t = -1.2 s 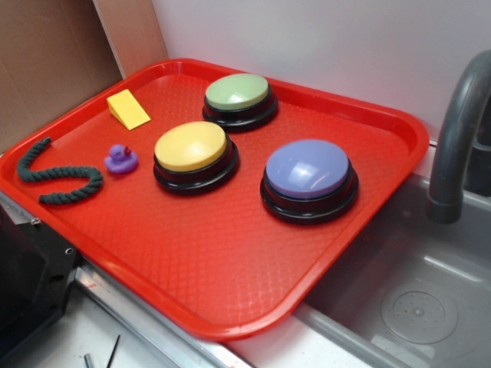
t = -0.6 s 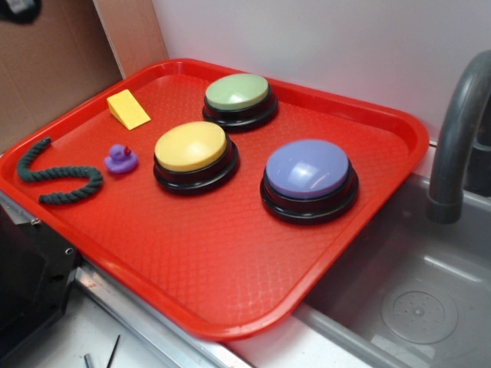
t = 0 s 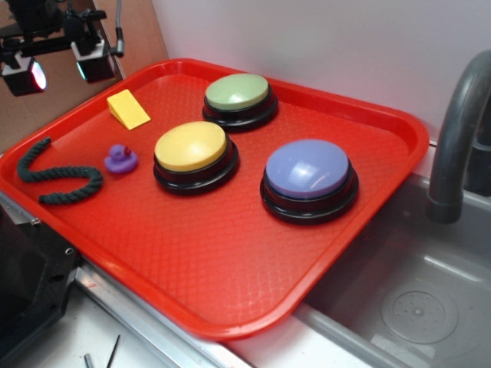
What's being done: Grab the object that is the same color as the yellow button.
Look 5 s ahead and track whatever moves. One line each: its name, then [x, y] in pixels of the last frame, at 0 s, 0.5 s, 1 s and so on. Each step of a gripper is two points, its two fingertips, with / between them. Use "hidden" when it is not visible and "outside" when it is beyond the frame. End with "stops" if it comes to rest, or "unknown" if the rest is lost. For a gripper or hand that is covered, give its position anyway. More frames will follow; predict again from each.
yellow wedge: [127, 110] [127, 110] [127, 110] [127, 110] [119, 106] [110, 102] [93, 89] [68, 66] [45, 41] [40, 5] [54, 5]
robot's right gripper: [43, 88]/[100, 77] [47, 83]/[104, 66] [69, 91]/[122, 76] [89, 95]/[137, 79] [107, 114]/[151, 95] [104, 116]/[137, 100] [71, 84]/[109, 68] [71, 70]/[112, 61] [49, 39]/[93, 34] outside outside

